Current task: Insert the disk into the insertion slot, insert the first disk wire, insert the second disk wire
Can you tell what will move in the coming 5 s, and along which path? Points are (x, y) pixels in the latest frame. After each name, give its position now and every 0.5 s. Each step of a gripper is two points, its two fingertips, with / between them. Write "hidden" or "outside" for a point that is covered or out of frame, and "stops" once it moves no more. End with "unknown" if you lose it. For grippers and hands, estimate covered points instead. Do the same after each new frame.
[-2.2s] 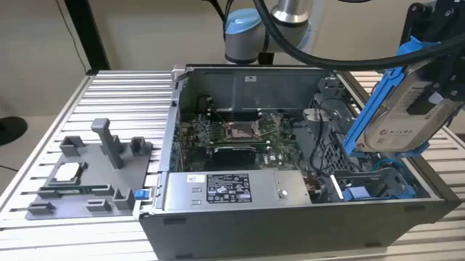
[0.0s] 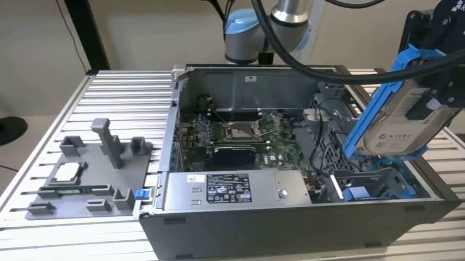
hard disk in blue caddy: (408, 111) (407, 113) (406, 114) (404, 116) (403, 119) (401, 121) (400, 123) (398, 125) (397, 127) stops
gripper: (409, 112)/(409, 112) (408, 114)/(408, 114) (407, 115)/(407, 115) (406, 116)/(406, 116) (405, 118)/(405, 118) (403, 121)/(403, 121) (401, 123)/(401, 123) (400, 126)/(400, 126) (398, 128)/(398, 128) stops

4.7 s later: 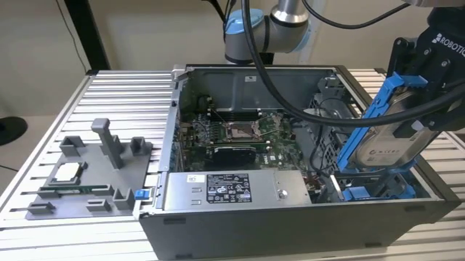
hard disk in blue caddy: (395, 129) (395, 129) (395, 131) (394, 133) (393, 135) (392, 137) (391, 139) (390, 141) (388, 143) (387, 145) (386, 147)
gripper: (397, 130)/(397, 130) (397, 130)/(397, 130) (397, 130)/(397, 130) (397, 133)/(397, 133) (397, 135)/(397, 135) (397, 137)/(397, 137) (397, 139)/(397, 139) (395, 141)/(395, 141) (394, 143)/(394, 143) (393, 145)/(393, 145) (393, 147)/(393, 147)

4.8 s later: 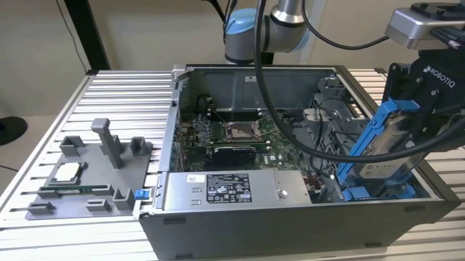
hard disk in blue caddy: (387, 146) (385, 148) (383, 151) (381, 154) (379, 157) (378, 159) (378, 159) (378, 159) (377, 158) (375, 160) (370, 171)
gripper: (393, 146)/(393, 146) (392, 148)/(392, 148) (390, 151)/(390, 151) (388, 155)/(388, 155) (384, 158)/(384, 158) (383, 160)/(383, 160) (383, 160)/(383, 160) (382, 159)/(382, 159) (381, 158)/(381, 158) (371, 133)/(402, 175) (373, 129)/(405, 172)

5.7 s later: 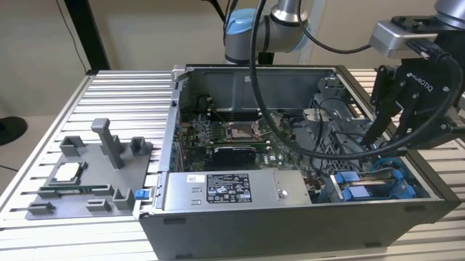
gripper: (372, 121)/(404, 163) (368, 117)/(398, 156) (364, 115)/(393, 154) (372, 139)/(372, 139) (371, 139)/(371, 139) (371, 139)/(371, 139) (371, 139)/(371, 139) (372, 140)/(372, 140) (375, 144)/(375, 144) (381, 147)/(381, 147) (385, 149)/(385, 149)

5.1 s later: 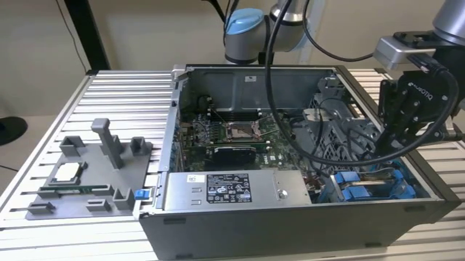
gripper: (385, 149)/(385, 149) (385, 149)/(385, 149) (386, 149)/(386, 149) (385, 150)/(385, 150) (384, 154)/(384, 154) (386, 158)/(386, 158) (387, 163)/(387, 163) (387, 165)/(387, 165) stops

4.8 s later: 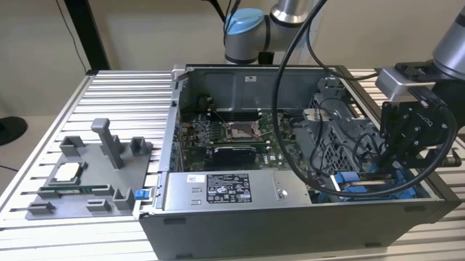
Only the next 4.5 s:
gripper: (387, 167)/(387, 167) (386, 168)/(386, 168) (386, 168)/(386, 168) (386, 168)/(386, 168) (385, 168)/(385, 168) (384, 169)/(384, 169) (384, 170)/(384, 170) (374, 148)/(402, 187) (376, 143)/(406, 184) (380, 138)/(411, 178)

